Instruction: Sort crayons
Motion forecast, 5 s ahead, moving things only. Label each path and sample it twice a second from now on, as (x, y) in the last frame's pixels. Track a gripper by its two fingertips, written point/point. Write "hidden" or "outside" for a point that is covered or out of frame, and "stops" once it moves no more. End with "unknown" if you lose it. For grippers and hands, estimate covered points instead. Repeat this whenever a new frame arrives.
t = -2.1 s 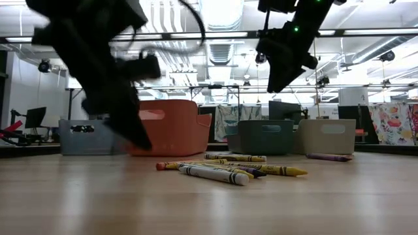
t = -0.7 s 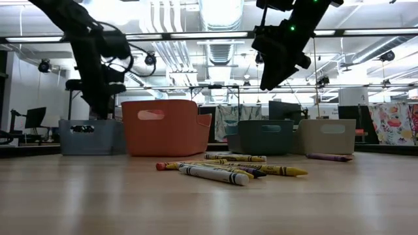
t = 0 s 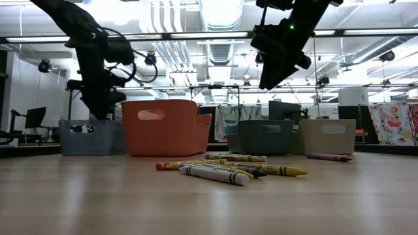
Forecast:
yellow crayon: hidden hidden hidden hidden hidden hidden (417, 170) (320, 92) (261, 78) (304, 110) hidden
robot's left gripper: (100, 119)/(102, 120) (127, 87)/(129, 87) (144, 52)/(145, 51) (150, 42)/(151, 41) (151, 37)/(153, 37) (151, 37)/(153, 37) (154, 36)/(155, 36) (154, 36)/(155, 36) (152, 31)/(153, 31) (151, 32)/(152, 32) (150, 34)/(152, 34)
robot's right gripper: (262, 88)/(268, 89) (261, 87)/(268, 90) (277, 82)/(285, 90) (340, 80)/(354, 88) outside outside outside (316, 94)/(316, 95) (261, 77)/(261, 77) (308, 106)/(308, 106) (314, 125)/(315, 125)

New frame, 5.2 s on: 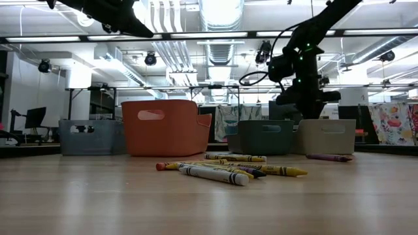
robot's left gripper: (150, 35)/(151, 35) (149, 39)/(150, 38) (152, 38)/(152, 36) (147, 35)/(147, 32) (120, 74)/(121, 70) (31, 98)/(33, 93) outside outside outside outside outside
robot's right gripper: (312, 127)/(312, 127) (307, 127)/(311, 127) (298, 120)/(305, 119) (277, 92)/(283, 94) (268, 68)/(273, 69) (261, 63)/(265, 64) (258, 59)/(262, 60) (256, 58)/(261, 60) (258, 61)/(262, 63) (259, 67)/(263, 69) (258, 67)/(263, 68)

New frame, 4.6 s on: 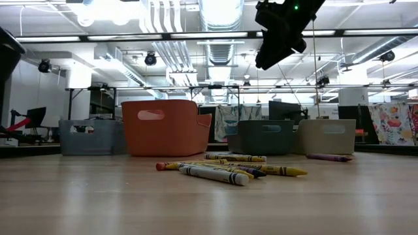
purple crayon: hidden hidden hidden (17, 90) (127, 16) (187, 9) (204, 28) (217, 47) (231, 67) (237, 89) (242, 110)
robot's left gripper: outside outside outside (29, 98)/(29, 98) outside outside outside outside (174, 1)/outside (167, 16)/(170, 11) (170, 21)/(173, 17)
robot's right gripper: (259, 67)/(263, 69) (258, 67)/(262, 68) (259, 68)/(263, 70) (262, 78)/(266, 79) (233, 60)/(235, 64) (207, 21)/(208, 28) (194, 15)/(196, 21) (194, 15)/(194, 16) (228, 67)/(229, 67) (254, 121)/(254, 121) (251, 126)/(252, 126)

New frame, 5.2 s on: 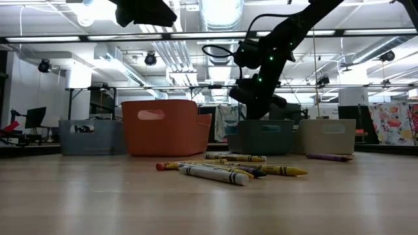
yellow crayon: (196, 164) (196, 164) (196, 164) (196, 164) (196, 164) (196, 164) (196, 164) (196, 164) (195, 164) (193, 163) (193, 152)
robot's left gripper: (171, 23)/(174, 19) (171, 26)/(175, 22) (174, 26)/(176, 22) (163, 26)/(161, 23) (140, 23)/(130, 21) outside outside (151, 0)/outside outside stops
robot's right gripper: (250, 124)/(250, 124) (250, 124)/(255, 124) (256, 83)/(263, 87) (255, 72)/(262, 79) (247, 130)/(248, 128) (234, 134)/(234, 130) (238, 146)/(239, 142) (216, 135)/(216, 133) (215, 163)/(214, 161) (215, 163)/(214, 162) (213, 160)/(213, 160)

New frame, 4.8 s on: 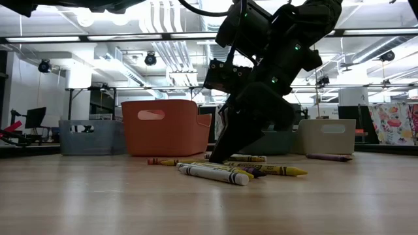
yellow crayon: (192, 163) (201, 131) (240, 91) (296, 110) hidden hidden hidden hidden hidden hidden hidden
robot's left gripper: outside (151, 7)/(145, 6) (151, 24)/(146, 23) (152, 22)/(147, 21) (151, 23)/(147, 22) (153, 32)/(149, 29) (158, 65)/(154, 63) (173, 96)/(172, 96) (176, 127)/(175, 131) (175, 152)/(175, 159) (173, 158)/(173, 163)
robot's right gripper: (214, 162)/(214, 162) (217, 131)/(217, 131) (255, 87)/(255, 87) (309, 110)/(309, 110) (313, 121)/(314, 121) (307, 118)/(315, 116) (283, 94)/(290, 94) (263, 76)/(269, 77) stops

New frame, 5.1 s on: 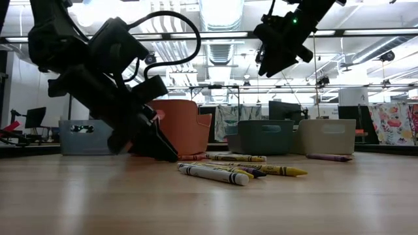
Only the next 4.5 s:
red-orange crayon: (181, 157) (181, 158) (181, 158) (174, 135) (162, 96) (144, 69) (116, 96) (110, 114) hidden hidden
robot's left gripper: (172, 159)/(172, 164) (172, 160)/(171, 165) (173, 153)/(171, 158) (172, 162)/(172, 164) (170, 113)/(170, 113) (136, 59)/(136, 59) (105, 99)/(105, 99) (102, 117)/(102, 117) (101, 117)/(104, 118) (123, 87)/(125, 88)
robot's right gripper: (261, 75)/(267, 76) (260, 73)/(265, 74) (260, 72)/(265, 74) (260, 72)/(265, 74) (259, 70)/(264, 72) (257, 68)/(262, 70) (256, 68)/(261, 69) (256, 68)/(261, 69) (256, 67)/(261, 70) (252, 82)/(258, 86)

